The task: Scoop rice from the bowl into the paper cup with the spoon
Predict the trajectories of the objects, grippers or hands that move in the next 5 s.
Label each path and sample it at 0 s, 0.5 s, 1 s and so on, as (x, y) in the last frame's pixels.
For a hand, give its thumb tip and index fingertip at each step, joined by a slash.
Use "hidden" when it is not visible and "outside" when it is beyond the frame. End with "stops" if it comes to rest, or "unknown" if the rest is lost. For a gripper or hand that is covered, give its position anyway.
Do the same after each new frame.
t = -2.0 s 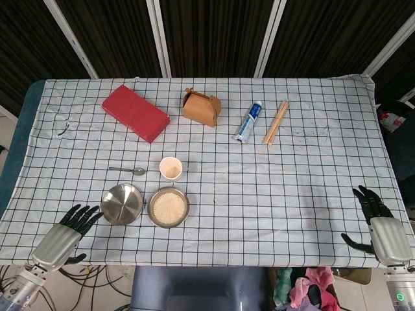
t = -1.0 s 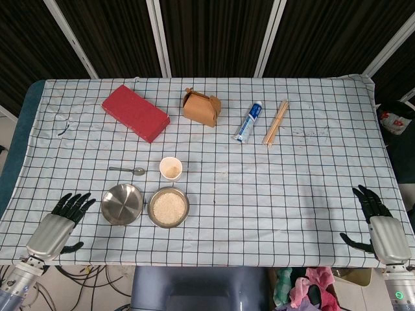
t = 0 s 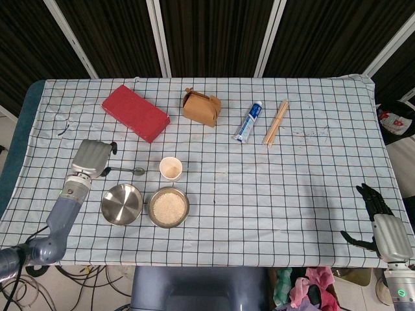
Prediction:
metal spoon: (129, 170) (129, 170) (129, 170) (129, 170) (129, 170) (129, 171) (128, 172) (131, 170) (140, 167) (152, 177) (164, 186)
left robot hand: (110, 169)/(115, 154) (115, 168)/(119, 157) (116, 170)/(119, 162) (117, 171)/(121, 165) (118, 172)/(121, 167) (118, 171)/(121, 167) (119, 171)/(121, 167) (122, 167)/(126, 163) (134, 161)/(139, 154) (149, 169)/(160, 165) (162, 175)/(172, 171)

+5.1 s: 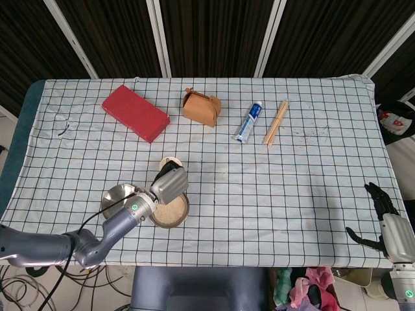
metal spoon: (167, 188) (172, 184) (171, 185) (168, 188) (169, 193) (167, 195) (164, 198) (162, 199) (162, 199) stops
left robot hand: (164, 176)/(174, 172) (170, 179)/(179, 179) (168, 180)/(177, 183) (166, 183)/(174, 188) (168, 188)/(175, 193) (164, 191)/(171, 196) (160, 193)/(168, 195) (156, 192)/(165, 192) (154, 190)/(164, 190) (157, 192)/(167, 191) (156, 193)/(167, 192)

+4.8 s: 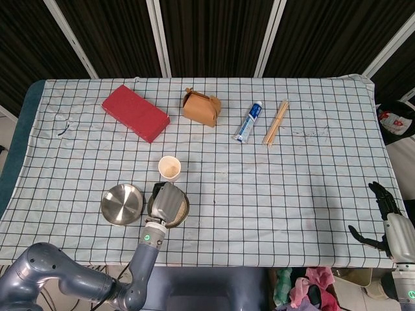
metal spoon: (164, 202) (161, 203) (158, 203) (156, 201) (154, 198) (155, 194) (156, 187) (157, 170) (158, 162) (157, 160) (161, 159)
left robot hand: (158, 192)/(169, 192) (154, 193)/(165, 191) (149, 194)/(165, 188) (146, 193)/(158, 185) (144, 191)/(152, 181) (143, 186)/(150, 176) (143, 179)/(148, 168) (144, 162)/(150, 150) (145, 155)/(152, 143) (147, 154)/(154, 141) (155, 151)/(166, 144)

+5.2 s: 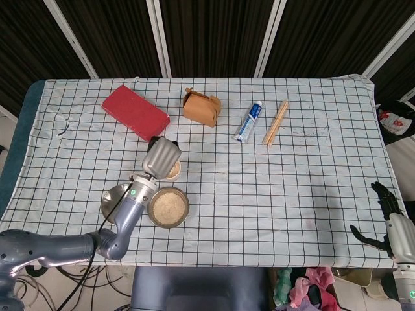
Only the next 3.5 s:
metal spoon: (164, 159) (171, 158) (164, 161) (148, 171) (125, 193) (120, 200) stops
left robot hand: (160, 149)/(174, 146) (169, 150)/(182, 154) (160, 154)/(171, 152) (141, 164)/(148, 153) (118, 185)/(126, 175) (110, 193)/(117, 183) (107, 194)/(113, 178) (83, 211)/(88, 168)

